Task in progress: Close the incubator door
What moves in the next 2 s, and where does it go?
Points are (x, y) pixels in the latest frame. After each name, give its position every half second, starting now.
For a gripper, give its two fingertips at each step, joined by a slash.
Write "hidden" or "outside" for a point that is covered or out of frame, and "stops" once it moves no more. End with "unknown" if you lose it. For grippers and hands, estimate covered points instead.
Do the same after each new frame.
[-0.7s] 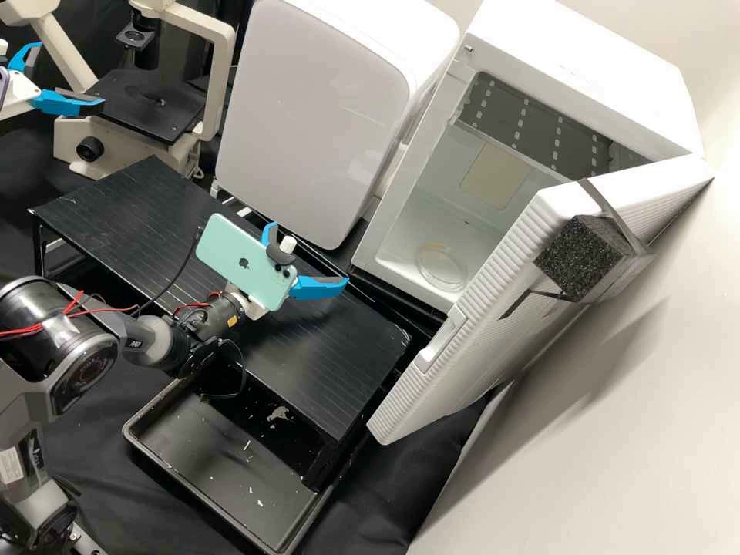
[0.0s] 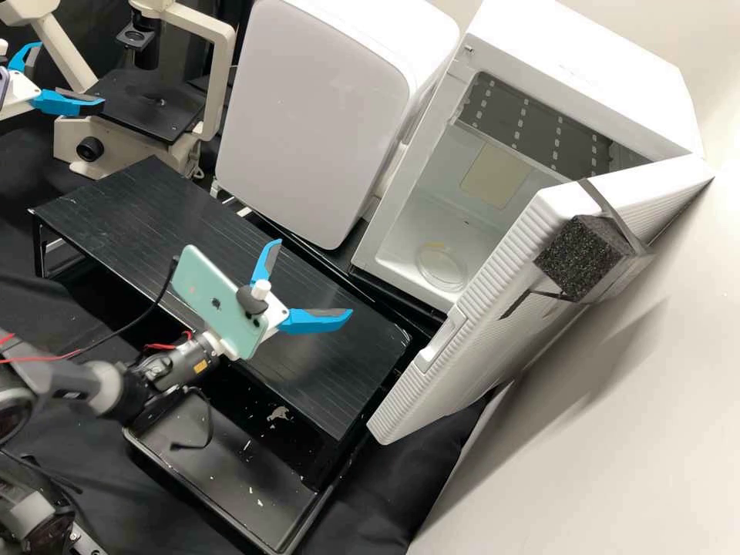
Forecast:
robot's right gripper: (352, 335)/(286, 257) (330, 388)/(275, 275) (375, 500)/(353, 372) (404, 481)/(377, 364) (402, 458)/(368, 342)

